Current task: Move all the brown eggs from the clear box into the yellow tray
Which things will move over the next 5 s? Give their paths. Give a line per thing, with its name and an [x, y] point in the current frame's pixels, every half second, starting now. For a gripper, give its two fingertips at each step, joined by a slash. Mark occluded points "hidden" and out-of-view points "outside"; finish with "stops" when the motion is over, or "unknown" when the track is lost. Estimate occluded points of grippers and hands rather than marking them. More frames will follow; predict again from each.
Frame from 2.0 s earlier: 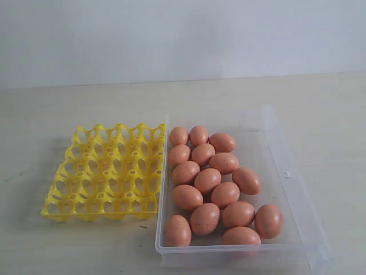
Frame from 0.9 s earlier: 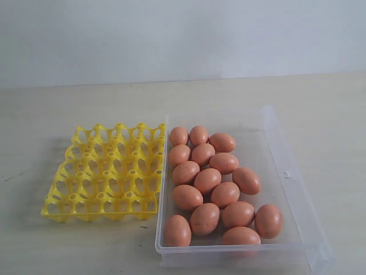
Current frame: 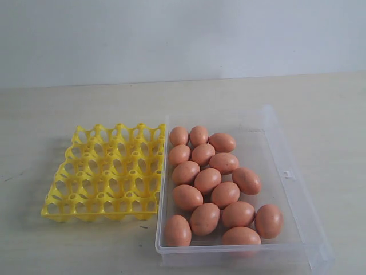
brown egg: [222, 142] [222, 142] [222, 142] [222, 142] [222, 142] [223, 143] [190, 96] [112, 42] [74, 76] [79, 99] [81, 114]
robot's right gripper: outside [308, 95]/[308, 95] [242, 129]/[258, 120] [221, 139]/[239, 126] [215, 140]/[232, 124] [215, 144]/[232, 126] [216, 139]/[230, 125] [89, 47]/[114, 38] [61, 88]/[84, 81] [69, 114]/[91, 108] [74, 120]/[95, 113]

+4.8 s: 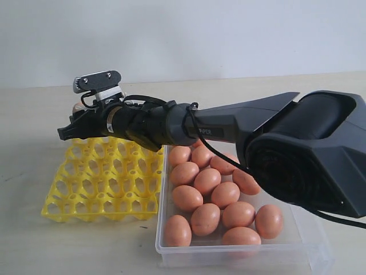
brown egg: [82, 113] [81, 116] hidden [85, 130] stops
brown egg: [246, 180] [246, 180] [246, 180] [246, 180] [246, 180] [246, 180] [245, 183] [194, 149] [142, 116] [115, 98] hidden
brown egg: [225, 195] [225, 195] [225, 195] [225, 195] [225, 195] [225, 195] [218, 198] stops
robot's right gripper: [74, 119]/[95, 113] [74, 124]/[96, 117] [76, 128]/[102, 119] [109, 93]/[138, 81] [223, 137]/[253, 120] [233, 180]/[259, 161] [233, 190]/[257, 172] [234, 187]/[254, 172] [148, 89]/[170, 75] [97, 117]/[117, 107] [100, 127]/[121, 117]

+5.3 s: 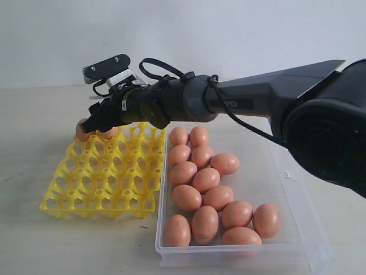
brown egg: [266, 221] [266, 221] [266, 221] [261, 213] [235, 175] [209, 137] [189, 107] hidden hidden [129, 128] [129, 128]
robot's right gripper: [96, 117]/[121, 105] [112, 102]/[138, 88] [231, 170]/[265, 161] [242, 206]/[279, 202] [256, 209]/[293, 205] [251, 222]/[281, 219] [152, 96]/[175, 84] [117, 120]/[136, 110] [118, 125]/[137, 115] [115, 121]/[142, 105] [208, 142]/[236, 129]

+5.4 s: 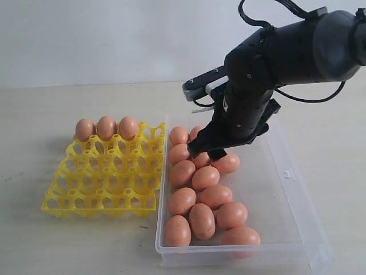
brown egg: [225, 162] [225, 162] hidden hidden [168, 73] [144, 101] [148, 115] hidden [150, 128] stops
robot's right gripper: [211, 157]/[240, 141] [222, 166]/[239, 140] [220, 176]/[231, 149] [220, 175]/[229, 153] [158, 84]/[180, 72] [136, 108]/[156, 99] [140, 120]/[160, 110] [137, 124]/[164, 111] [201, 127]/[224, 114] [219, 185]/[243, 173] [208, 183]/[236, 179]

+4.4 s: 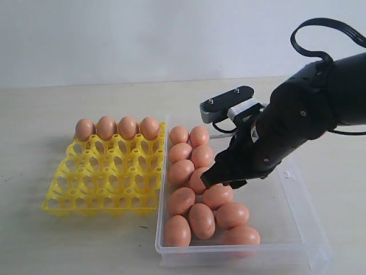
brown egg: [217, 197] [217, 197] [217, 197] [217, 197] [216, 197] [218, 196] [193, 103] [88, 84] [67, 113] [67, 127] hidden
brown egg: [233, 216] [233, 216] [233, 216] [234, 216] [233, 215] [241, 214] [224, 205] [221, 203] stops
brown egg: [241, 239] [241, 239] [241, 239] [242, 240] [240, 239] [240, 239] [239, 233] [238, 227] stops
robot's right gripper: [221, 179]/[244, 166] [208, 182]/[236, 180] [221, 200]/[234, 175] [220, 201]/[230, 168] [212, 202]/[221, 171] [214, 208]/[222, 183] [184, 113]/[204, 94] [79, 91]/[104, 84] [57, 117]/[81, 110] [60, 134]/[84, 127] [63, 139]/[90, 130]

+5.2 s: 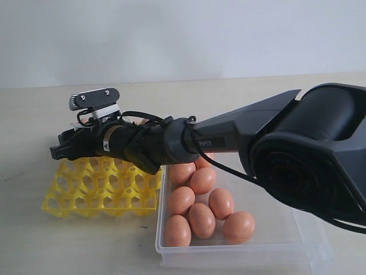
brown egg: [221, 203] [221, 203] [221, 203] [222, 204] [223, 204] [224, 205] hidden hidden hidden hidden [102, 143]
brown egg: [238, 227] [238, 227] [238, 227] [239, 228] [239, 228] [240, 229] [242, 233] [238, 226] [228, 209] [223, 204] [224, 203]
robot's right gripper: [62, 139]/[92, 130] [103, 123]/[133, 110] [211, 177]/[243, 162] [197, 191]/[230, 180] [204, 199]/[235, 190] [207, 202]/[233, 195] [201, 176]/[227, 167] [115, 106]/[138, 94] [86, 130]/[107, 118] [90, 139]/[113, 125] [144, 137]/[168, 118]

